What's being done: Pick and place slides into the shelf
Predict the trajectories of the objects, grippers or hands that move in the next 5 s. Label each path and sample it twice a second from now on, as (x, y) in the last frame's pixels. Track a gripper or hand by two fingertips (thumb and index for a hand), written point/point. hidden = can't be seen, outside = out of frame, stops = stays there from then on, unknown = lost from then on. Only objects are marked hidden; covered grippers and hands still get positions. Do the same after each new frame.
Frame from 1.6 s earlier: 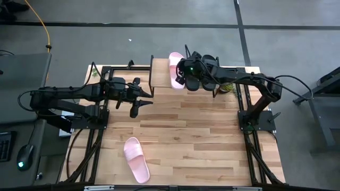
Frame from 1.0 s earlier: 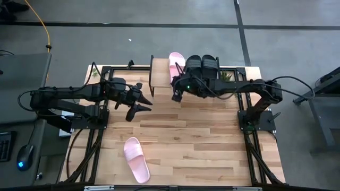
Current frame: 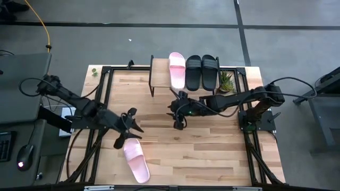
robot's left gripper: (143, 133)/(142, 138) (140, 144)/(138, 149) (138, 155)/(137, 160) (139, 158)/(138, 163) (146, 167)/(144, 172) (145, 169)/(143, 174) (145, 174)/(143, 180) (142, 169)/(140, 175) (143, 165)/(143, 170) (138, 162)/(139, 167) (134, 159)/(135, 164)
robot's right gripper: (167, 113)/(168, 108) (168, 120)/(169, 115) stops

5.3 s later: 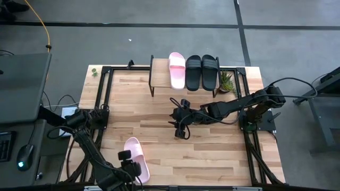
pink slide sandal: (137, 160) (137, 160) (137, 160) (137, 160) (137, 160) (135, 159) (135, 158) (135, 158) (137, 153) (141, 147) (144, 131)
robot's left gripper: (135, 165)/(136, 170) (137, 167)/(137, 172) (136, 165)/(137, 170) (135, 158)/(136, 163) (133, 154)/(134, 158) (133, 149)/(134, 153) (133, 151)/(133, 151) (131, 148)/(131, 148) (133, 143)/(133, 143) (139, 137)/(139, 137) (143, 123)/(143, 123)
robot's right gripper: (168, 122)/(170, 117) (168, 122)/(170, 117) (168, 122)/(170, 117) (169, 122)/(170, 117) (169, 122)/(170, 117) (169, 122)/(170, 117) (169, 122)/(170, 117) (170, 121)/(171, 115) (172, 118)/(173, 113) (179, 116)/(181, 111) (183, 113)/(185, 108)

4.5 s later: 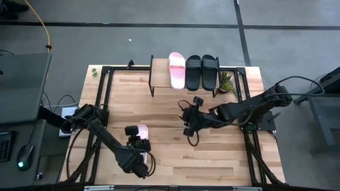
pink slide sandal: (141, 147) (144, 131) (147, 115) (156, 106) (161, 96) (162, 85) (161, 79) (160, 74) (160, 71) stops
robot's left gripper: (139, 137)/(139, 137) (143, 123)/(143, 123) (144, 106)/(144, 106) (155, 96)/(155, 96) (159, 85)/(159, 85) (160, 74)/(160, 74) (157, 66)/(157, 66) (159, 62)/(159, 63) (159, 59)/(160, 60) stops
robot's right gripper: (179, 116)/(181, 111) (183, 113)/(185, 108) (185, 107)/(186, 101) (182, 105)/(184, 100) (184, 105)/(185, 99) (201, 100)/(202, 95) (200, 101)/(201, 96) stops

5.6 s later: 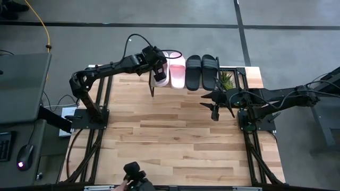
human hand: (131, 182)/(126, 180) (130, 183)/(124, 180) (128, 185)/(123, 180) (126, 186)/(121, 180) (126, 189)/(121, 181) (128, 190)/(123, 185) (130, 190)/(125, 186) (131, 190)/(127, 186) (133, 190)/(128, 185) outside outside
robot's left gripper: (160, 62)/(160, 62) (158, 63)/(158, 64) (156, 62)/(158, 67) (154, 60)/(157, 68) (155, 62)/(158, 69) (157, 62)/(160, 70) (159, 63)/(162, 71) (162, 64)/(165, 72) stops

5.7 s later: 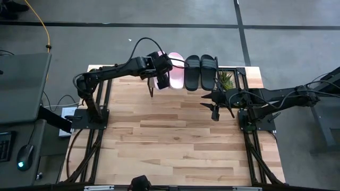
robot's left gripper: (162, 66)/(165, 74) (168, 73)/(170, 81) (170, 82)/(169, 91) (161, 84)/(160, 93) (148, 90)/(147, 99) (146, 93)/(145, 101) (148, 94)/(147, 103) (148, 95)/(147, 103) (149, 96)/(148, 104) stops
robot's right gripper: (200, 103)/(201, 98) (199, 102)/(200, 97) (199, 106)/(199, 100) (208, 112)/(207, 106) (210, 110)/(210, 104) (228, 101)/(228, 95) (228, 104)/(228, 98) (228, 104)/(228, 97) (225, 107)/(226, 101) (224, 109)/(224, 103) (222, 109)/(223, 103)

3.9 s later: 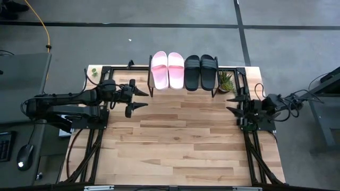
robot's left gripper: (149, 96)/(148, 104) (149, 96)/(148, 105) (148, 98)/(147, 106) (144, 98)/(143, 106) (137, 97)/(136, 104) (136, 98)/(136, 105) (137, 98)/(137, 106) stops
robot's right gripper: (226, 107)/(226, 101) (224, 109)/(224, 103) (223, 109)/(223, 103) (222, 109)/(222, 103) (221, 110)/(221, 104) (220, 110)/(220, 104) (218, 112)/(218, 106) (215, 113)/(216, 107) stops

